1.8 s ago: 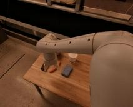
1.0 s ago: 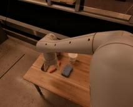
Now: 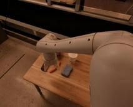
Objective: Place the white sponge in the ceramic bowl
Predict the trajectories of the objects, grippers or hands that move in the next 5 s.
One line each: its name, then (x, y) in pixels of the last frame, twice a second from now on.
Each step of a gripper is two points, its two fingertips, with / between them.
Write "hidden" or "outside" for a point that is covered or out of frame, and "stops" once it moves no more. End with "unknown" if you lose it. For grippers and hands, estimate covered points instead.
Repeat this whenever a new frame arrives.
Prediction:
robot's right gripper: (46, 71)/(59, 70) (46, 71)/(59, 69) (48, 67)/(60, 67) (48, 67)/(60, 67) (48, 67)/(60, 67) (48, 67)/(60, 67) (48, 67)/(60, 67) (48, 67)/(60, 67) (48, 67)/(60, 67) (50, 63)/(62, 64) (55, 59)/(68, 62)

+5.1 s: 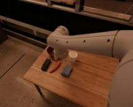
robot's right gripper: (57, 60)/(69, 63) (59, 62)/(71, 65) (59, 62)/(71, 65) (59, 62)/(71, 65) (59, 62)/(71, 65) (58, 62)/(71, 65) (52, 58)/(64, 62) (62, 65)/(73, 70) (65, 70)/(76, 75) (61, 68)/(71, 72) (60, 69)/(71, 73)

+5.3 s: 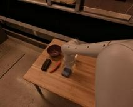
blue-gray sponge: (67, 71) (68, 72) (68, 72) (67, 72) (66, 70) (67, 62) (67, 58) (66, 54) (64, 47) (58, 45) (57, 46)
robot's right gripper: (63, 68)/(74, 72) (65, 70)/(75, 74) (64, 69)/(73, 73) (66, 70)/(69, 71) (67, 68)/(68, 68) (68, 59)/(69, 59) (67, 54)/(68, 54) (67, 51)/(68, 51) (65, 44)/(66, 44) (59, 43)/(59, 44) (58, 46)/(59, 46)

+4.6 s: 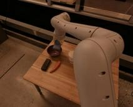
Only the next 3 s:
blue-gray sponge: (57, 45) (57, 46) (55, 46) (53, 47) (54, 48) (54, 49) (54, 49)
robot's right gripper: (58, 44)/(58, 45) (58, 46)/(59, 46) (56, 46)/(57, 46) (54, 47)/(55, 47) (55, 48)/(56, 49) (56, 50)/(56, 50) (53, 49)/(58, 51)

